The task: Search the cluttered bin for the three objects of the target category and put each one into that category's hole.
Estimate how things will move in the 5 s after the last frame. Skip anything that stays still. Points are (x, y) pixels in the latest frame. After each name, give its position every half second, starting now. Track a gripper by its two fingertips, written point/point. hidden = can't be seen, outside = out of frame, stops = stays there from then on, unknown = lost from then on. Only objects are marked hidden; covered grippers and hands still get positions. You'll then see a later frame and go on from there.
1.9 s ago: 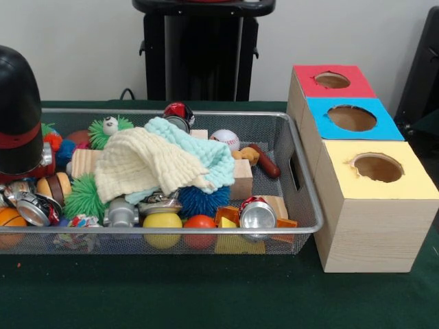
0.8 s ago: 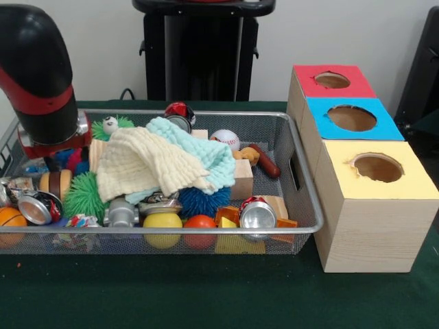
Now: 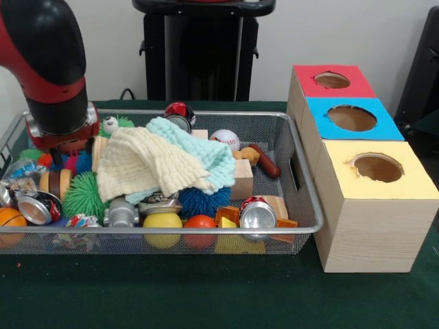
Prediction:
toy hamburger: (56, 185) (52, 192) (52, 195) (54, 194) (52, 190) stops
gripper: (85, 160)/(61, 167) (75, 183)/(51, 190) (67, 193)/(44, 200) (67, 185)/(45, 193) (67, 175)/(45, 182) (65, 171)/(43, 178) (63, 173)/(41, 179) (58, 175)/(37, 182) (60, 173)/(41, 180) (53, 162)/(33, 168) (32, 146)/(12, 151)

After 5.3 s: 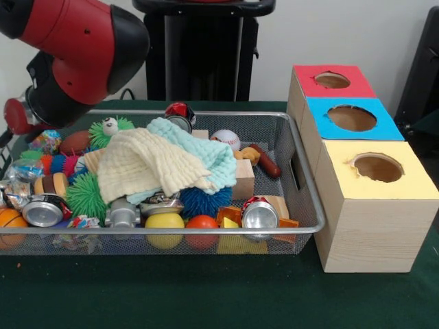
crushed clear plastic bottle: (24, 173) (24, 173) (24, 173) (24, 174) (24, 174) (24, 174) (24, 174) (24, 174) (25, 174) (31, 174) (32, 176)
gripper: (22, 144)/(1, 149) (19, 149)/outside (32, 157)/(10, 160) (54, 162)/(33, 166) (62, 164)/(42, 169) (62, 164)/(43, 169) (57, 165)/(37, 170) (49, 164)/(29, 168) (43, 163)/(23, 167) (37, 171)/(17, 176) (27, 176)/(24, 177)

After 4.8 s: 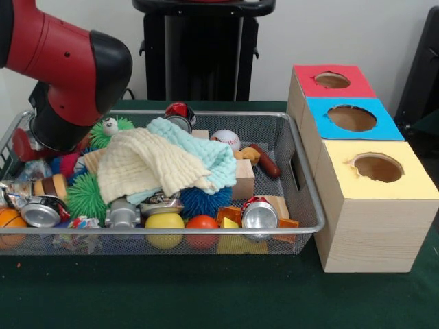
crushed clear plastic bottle: (32, 174) (32, 178) (32, 178) (35, 172) (43, 160) (65, 153) (117, 144) (155, 119) (186, 92) (205, 81) (210, 88)
multicolored rubber caterpillar: (50, 164) (48, 167) (48, 167) (49, 167) (50, 169) (55, 168) (66, 161) (88, 155) (127, 133) (147, 124) (149, 125)
pale yellow cloth: (149, 163) (149, 163) (149, 163) (149, 163) (149, 163) (149, 163) (153, 163) (165, 157) (181, 151) (190, 149) (193, 151)
light blue cloth: (191, 160) (191, 160) (191, 160) (191, 160) (191, 160) (191, 160) (191, 160) (190, 164) (186, 170) stops
gripper: (34, 174)/(17, 178) (27, 176)/(23, 177) (27, 176)/(23, 177) (34, 169)/(30, 169) (39, 152)/(35, 152) (69, 146)/(65, 146) (125, 138)/(121, 139) (157, 106)/(153, 107) (186, 77)/(182, 78) (207, 71)/(203, 72) (207, 75)/(203, 77)

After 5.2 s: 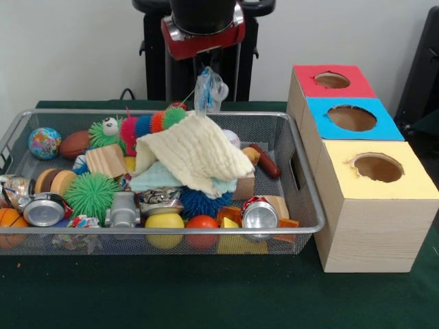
crushed clear plastic bottle: (210, 91) (217, 147) (195, 181) (217, 179) (254, 151) (284, 98) (271, 66) (269, 106) (268, 145) (274, 150) (289, 138)
multicolored rubber caterpillar: (149, 125) (165, 164) (152, 205) (167, 215) (212, 207) (259, 161) (254, 115) (255, 123) (267, 145) (272, 173) (274, 168)
pale yellow cloth: (193, 152) (202, 155) (195, 160) (195, 157) (190, 154) (187, 147) (191, 150) stops
gripper: (208, 84)/(204, 85) (217, 144)/(212, 146) (201, 180)/(196, 182) (224, 175)/(220, 177) (257, 148)/(253, 150) (283, 92)/(279, 95) (266, 51)/(263, 54) (263, 84)/(261, 86) (261, 143)/(258, 145) (271, 145)/(267, 147) (286, 129)/(282, 131)

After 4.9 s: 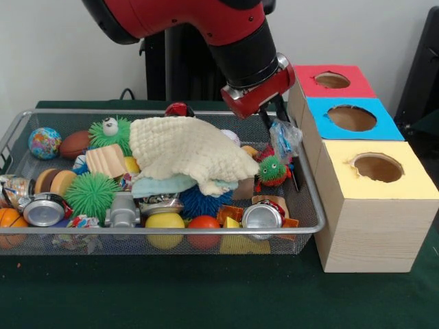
crushed clear plastic bottle: (285, 140) (304, 129) (313, 122) (263, 177) (248, 191) stops
multicolored rubber caterpillar: (274, 169) (277, 164) (280, 161) (278, 176) (277, 180) stops
pale yellow cloth: (191, 151) (191, 151) (191, 151) (191, 151) (191, 151) (191, 151) (191, 151) (190, 154) (188, 160) (182, 167) (180, 171)
light blue cloth: (185, 175) (185, 175) (185, 175) (185, 175) (185, 175) (185, 175) (184, 176) (183, 176) (179, 177) (175, 179) (174, 179)
gripper: (282, 134)/(279, 136) (295, 121)/(292, 123) (314, 116)/(311, 119) (319, 110)/(319, 110) (330, 93)/(330, 93) (311, 88)/(311, 88) (262, 121)/(262, 121) (239, 153)/(239, 153) (241, 172)/(241, 172) (223, 207)/(223, 207) (216, 218)/(216, 218)

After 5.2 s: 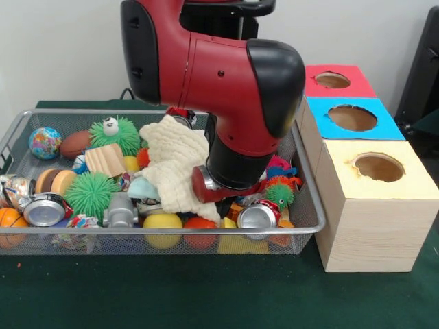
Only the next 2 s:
pale yellow cloth: (180, 171) (176, 171) (164, 158) (156, 151) (170, 159)
light blue cloth: (174, 179) (171, 178) (169, 171) (171, 162) (178, 169)
crushed silver can: (158, 205) (157, 204) (151, 196) (142, 185) (148, 194)
gripper: (216, 221)/(216, 221) (210, 216)/(210, 216) (181, 186)/(181, 186) (164, 179)/(164, 179) (150, 202)/(150, 202)

